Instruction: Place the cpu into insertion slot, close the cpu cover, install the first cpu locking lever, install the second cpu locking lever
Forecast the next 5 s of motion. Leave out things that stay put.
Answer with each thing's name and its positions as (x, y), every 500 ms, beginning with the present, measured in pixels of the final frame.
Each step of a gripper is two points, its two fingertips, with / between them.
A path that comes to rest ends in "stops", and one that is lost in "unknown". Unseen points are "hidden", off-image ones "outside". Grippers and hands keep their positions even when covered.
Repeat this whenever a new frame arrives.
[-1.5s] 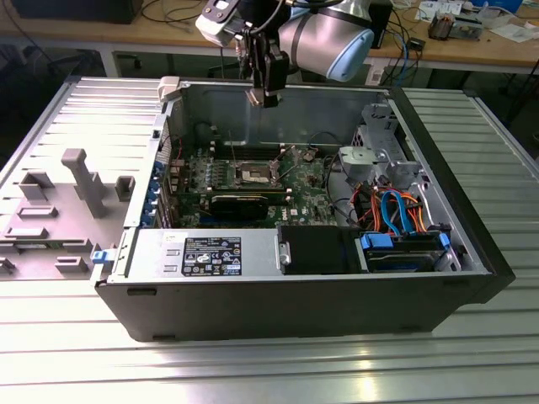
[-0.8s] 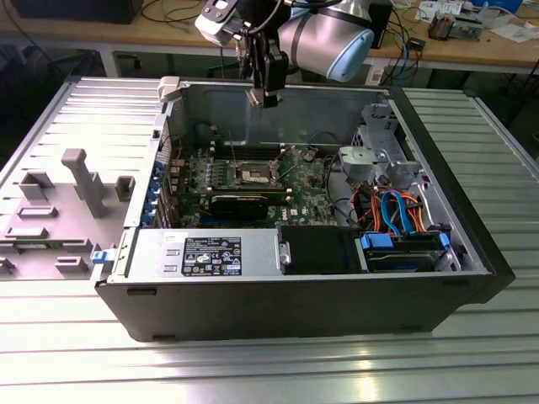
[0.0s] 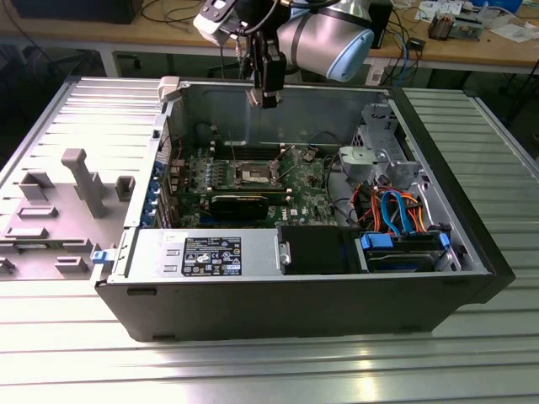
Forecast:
square silver CPU: (264, 98) (264, 98) (264, 99) (264, 100) (264, 101) (264, 102) (263, 104) (263, 108) stops
gripper: (269, 106)/(262, 91) (267, 107)/(262, 92) (265, 109)/(262, 93) (264, 109)/(262, 94) (264, 110)/(262, 94) (264, 111)/(262, 95) (264, 114)/(262, 98) (263, 118)/(262, 102) stops

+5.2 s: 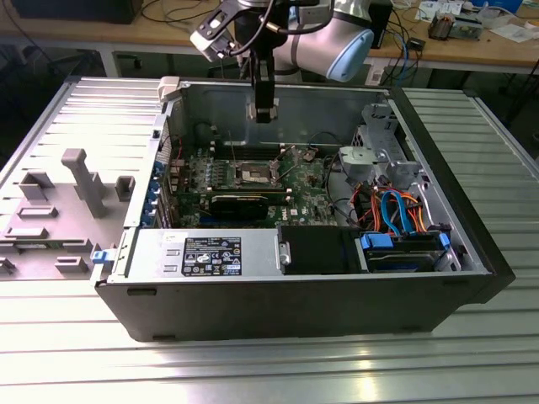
square silver CPU: (263, 112) (263, 113) (262, 114) (262, 115) (262, 119) (261, 122) (261, 125) (261, 127) (260, 130) stops
gripper: (263, 121)/(262, 105) (263, 122)/(262, 106) (263, 123)/(262, 107) (263, 124)/(261, 108) (262, 126)/(261, 111) (262, 128)/(261, 113) (262, 133)/(261, 117) (262, 137)/(261, 121) stops

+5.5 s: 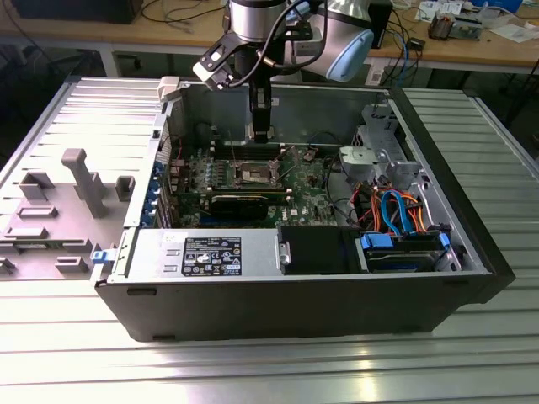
square silver CPU: (260, 133) (260, 135) (259, 138) (258, 141) (258, 147) (258, 152) (257, 158) (257, 162) (257, 164) stops
gripper: (261, 142)/(260, 126) (261, 142)/(260, 126) (259, 142)/(259, 126) (260, 149)/(258, 133) (259, 155)/(257, 139) (259, 162)/(257, 146) (258, 167)/(257, 151) (258, 171)/(257, 155) (258, 173)/(257, 157) stops

